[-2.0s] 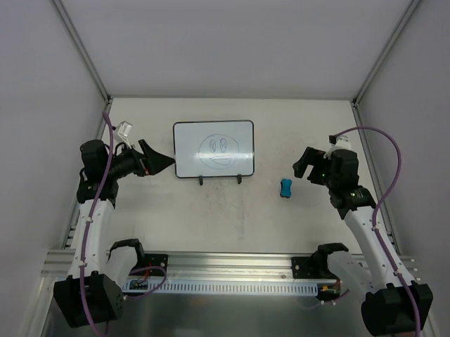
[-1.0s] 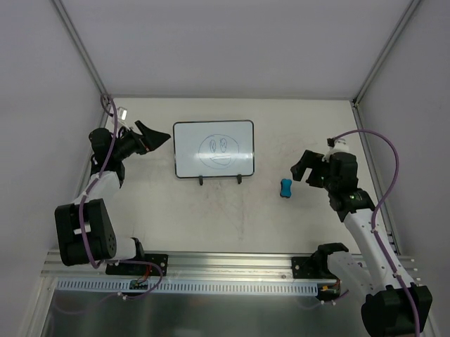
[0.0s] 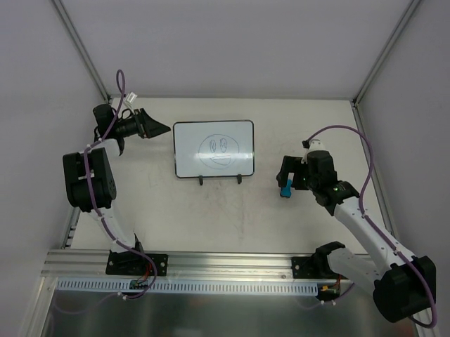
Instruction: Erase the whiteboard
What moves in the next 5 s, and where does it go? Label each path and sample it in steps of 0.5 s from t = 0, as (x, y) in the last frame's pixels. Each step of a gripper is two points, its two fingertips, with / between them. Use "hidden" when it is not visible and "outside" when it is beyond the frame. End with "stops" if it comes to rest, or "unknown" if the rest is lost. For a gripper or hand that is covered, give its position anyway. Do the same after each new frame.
blue eraser: (285, 188) (285, 188) (285, 188) (285, 188) (285, 188) (285, 188) (285, 188) (281, 183) (263, 160) (244, 206) (239, 223)
robot's left gripper: (165, 127)/(170, 128) (170, 127)/(173, 128) (177, 127)/(178, 128) (182, 129)/(182, 130) stops
robot's right gripper: (277, 176)/(300, 177) (279, 178)/(301, 180) (279, 181)/(302, 182) (281, 186)/(298, 187) (281, 187)/(294, 188) (280, 183)/(290, 184) (282, 184)/(287, 185) (283, 183)/(286, 183) (262, 158)/(265, 158) (247, 139)/(247, 139) (242, 174)/(257, 170)

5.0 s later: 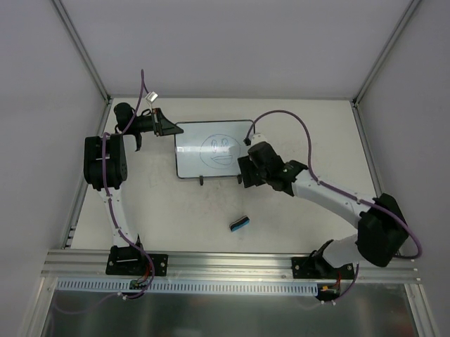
blue eraser: (239, 223) (239, 223) (239, 223) (239, 223) (239, 223) (239, 223) (239, 223) (239, 223) (239, 223) (237, 223) (232, 206)
robot's right gripper: (243, 178)/(258, 173) (241, 217)/(256, 208) (233, 229)/(250, 220) (231, 229)/(248, 228) (235, 219)/(252, 224) (232, 207)/(254, 219) (236, 212)/(255, 227) (238, 216)/(248, 225) (238, 217)/(245, 223) (239, 219)/(242, 222) (231, 206)/(235, 207)

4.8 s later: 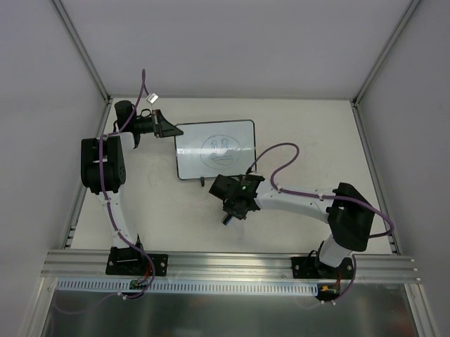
blue eraser: (229, 217) (236, 190) (240, 160) (235, 143) (227, 137) (209, 142) (191, 147) (219, 136) (225, 133) (215, 139) (207, 144)
robot's right gripper: (230, 211)/(234, 213) (239, 190)/(243, 191) (239, 155)/(243, 154) (232, 136)/(235, 135) (232, 132)/(235, 131) (210, 144)/(213, 142) (196, 151)/(199, 149) (220, 134)/(224, 133) (226, 131)/(230, 130) (211, 142)/(214, 141) (208, 146)/(211, 144)

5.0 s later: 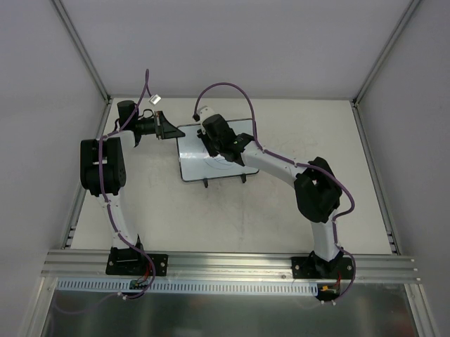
blue eraser: (206, 144) (215, 141) (224, 138) (222, 139) (210, 145) (198, 157) (204, 165) (230, 183) (242, 200) (242, 208) (243, 211)
robot's right gripper: (208, 146)/(211, 144) (221, 140)/(225, 138) (229, 137)/(232, 135) (224, 139)/(227, 136) (210, 146)/(212, 143) (196, 161)/(198, 158) (198, 165)/(200, 163) (229, 185)/(231, 182) (249, 200)/(251, 197) (241, 211)/(251, 203) (240, 209)/(252, 200)

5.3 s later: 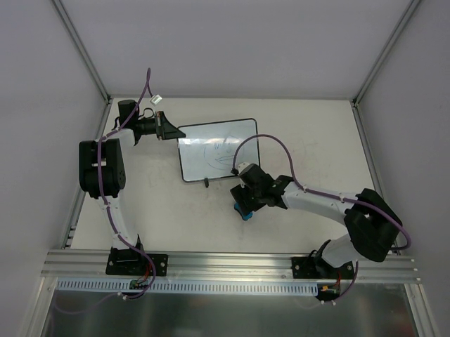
blue eraser: (243, 211) (243, 211) (240, 209) (229, 181) (226, 150) (227, 134) (209, 143) (194, 158) (208, 150) (235, 136) (243, 135)
robot's right gripper: (241, 210)/(253, 202) (239, 215)/(247, 209) (238, 211)/(244, 207) (232, 194)/(237, 190) (228, 144)/(233, 142) (229, 136)/(234, 134) (214, 144)/(219, 141) (199, 162)/(203, 159) (210, 155)/(214, 152) (237, 138)/(242, 136) (245, 138)/(250, 136)

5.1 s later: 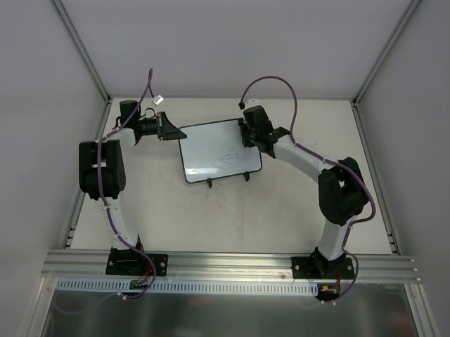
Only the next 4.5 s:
blue eraser: (245, 136) (225, 150) (208, 163) (205, 167) (223, 163) (238, 155) (249, 145) (248, 140) (253, 148) (266, 195)
robot's right gripper: (245, 138)/(250, 137) (228, 152)/(232, 149) (211, 168)/(215, 165) (209, 169)/(213, 166) (228, 167)/(233, 165) (247, 156)/(252, 155) (252, 148)/(257, 147) (250, 139)/(255, 137) (252, 147)/(256, 145) (264, 195)/(269, 194)

